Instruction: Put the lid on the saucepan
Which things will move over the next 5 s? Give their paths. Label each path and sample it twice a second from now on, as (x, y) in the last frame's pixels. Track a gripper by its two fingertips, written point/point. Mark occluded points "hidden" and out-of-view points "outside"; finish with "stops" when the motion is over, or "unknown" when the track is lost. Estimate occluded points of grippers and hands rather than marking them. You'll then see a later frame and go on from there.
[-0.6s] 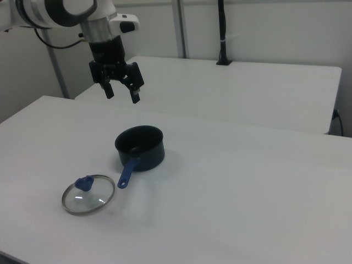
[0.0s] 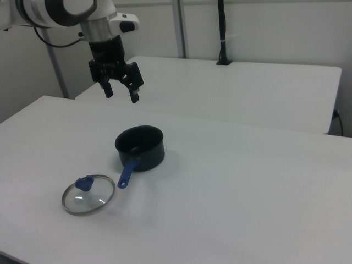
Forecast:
glass lid with blue knob: (89, 194) (89, 194) (89, 194) (89, 194) (90, 193) (91, 192) (93, 189) (94, 188) (94, 188) (91, 185) (97, 172)
black two-finger gripper: (109, 97)/(135, 102) (95, 127)/(121, 129) (80, 158)/(107, 156) (70, 182)/(97, 178) (73, 186)/(95, 183) (75, 187)/(96, 184) (75, 175)/(102, 171) (77, 174)/(104, 170) (78, 179)/(104, 175) (76, 178)/(99, 175) (84, 167)/(103, 164)

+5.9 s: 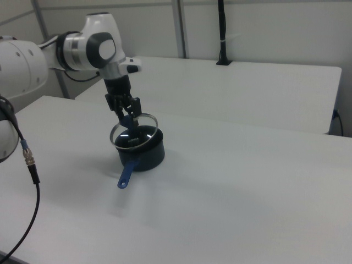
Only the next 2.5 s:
black two-finger gripper: (123, 123)/(135, 126) (125, 122)/(136, 127) (122, 117)/(135, 122) (118, 109)/(133, 114) (112, 102)/(131, 107) (100, 99)/(125, 104)

